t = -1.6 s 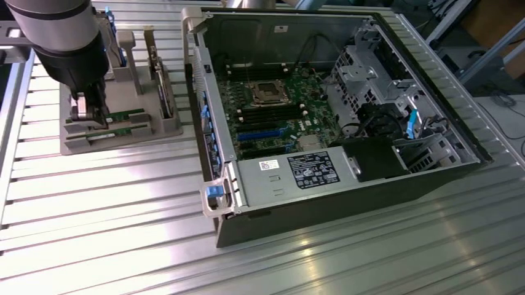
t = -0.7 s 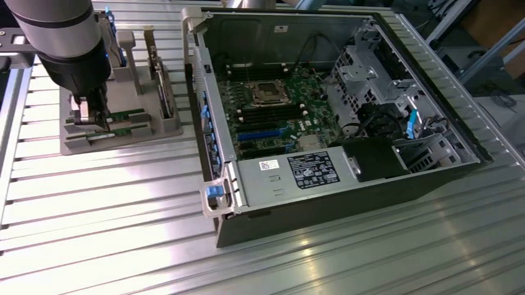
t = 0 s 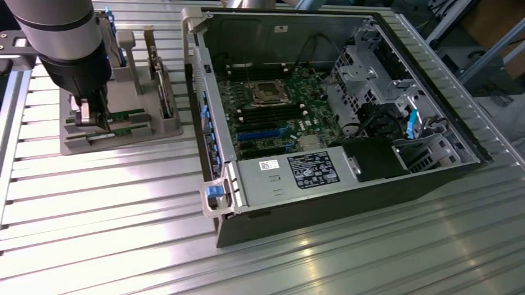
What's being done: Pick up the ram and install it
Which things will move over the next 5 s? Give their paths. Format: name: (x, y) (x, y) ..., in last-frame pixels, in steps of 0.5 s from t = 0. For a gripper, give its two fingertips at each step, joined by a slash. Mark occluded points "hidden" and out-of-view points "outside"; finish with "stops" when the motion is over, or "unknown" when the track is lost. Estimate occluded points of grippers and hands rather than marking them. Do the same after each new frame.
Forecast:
black robot gripper: (104, 133)/(104, 116) (105, 134)/(105, 117) (105, 135)/(105, 118) (106, 136)/(106, 119) (106, 138)/(106, 120) (107, 139)/(107, 122) (107, 140)/(107, 123) (108, 142)/(108, 125) stops

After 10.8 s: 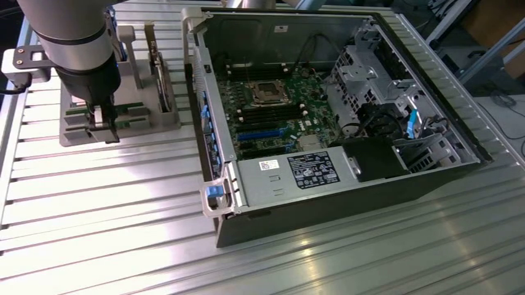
green RAM stick: (107, 125) (107, 126) (107, 127) (107, 127) (106, 126) (106, 125) (106, 124) (106, 122) (105, 120) (103, 118) (102, 115)
black robot gripper: (112, 142)/(111, 125) (112, 134)/(111, 124) (111, 130)/(110, 124) (111, 129)/(110, 124) (110, 128)/(110, 123) (110, 127)/(109, 121) (110, 126)/(109, 120) (109, 125)/(108, 119) (108, 123)/(107, 117) (107, 120)/(106, 115) (106, 118)/(105, 112)

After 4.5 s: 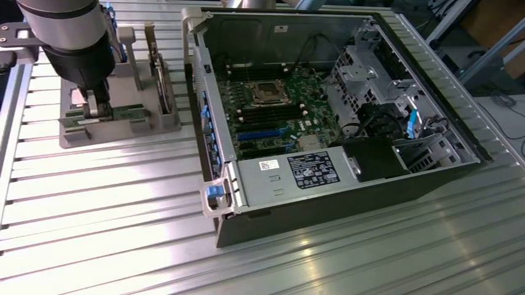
green RAM stick: (103, 118) (102, 115) (100, 113) (98, 110) (96, 106) (94, 102) (91, 98) (89, 93) (87, 88) (84, 84) (81, 78)
black robot gripper: (107, 120)/(106, 115) (106, 118)/(105, 112) (104, 115)/(103, 109) (102, 112)/(101, 106) (100, 108)/(100, 102) (98, 104)/(98, 99) (96, 100)/(95, 95) (94, 95)/(93, 89) (92, 91)/(91, 85) (89, 86)/(89, 81) (87, 82)/(86, 76)

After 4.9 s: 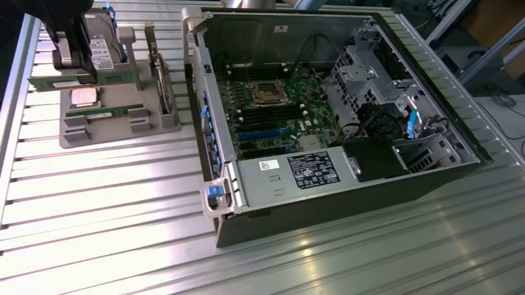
green RAM stick: (82, 79) (79, 74) (76, 69) (73, 64) (69, 58) (66, 52) (62, 47) (61, 43) (64, 41) (66, 39) (69, 36)
black robot gripper: (88, 83)/(87, 77) (85, 77)/(84, 72) (82, 72)/(81, 66) (79, 66)/(79, 60) (77, 60)/(76, 55) (74, 54)/(73, 49) (71, 49)/(71, 43) (70, 44)/(70, 39) (72, 42)/(72, 36) (74, 40)/(74, 34) (77, 38)/(77, 32)

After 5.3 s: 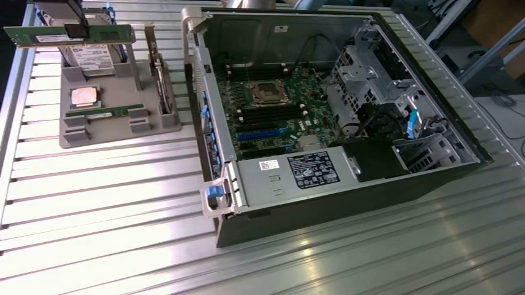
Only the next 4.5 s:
green RAM stick: (71, 35) (78, 35) (86, 35) (94, 35) (103, 35) (112, 35) (125, 35) (135, 35) (149, 36) (163, 36)
black robot gripper: (78, 37)/(78, 31) (86, 37)/(86, 31) (94, 37)/(94, 32) (102, 38)/(102, 32) (111, 38)/(111, 32) (120, 38)/(120, 32) (133, 38)/(133, 33) (142, 39)/(142, 33) (156, 39)/(156, 33) (171, 39)/(171, 33)

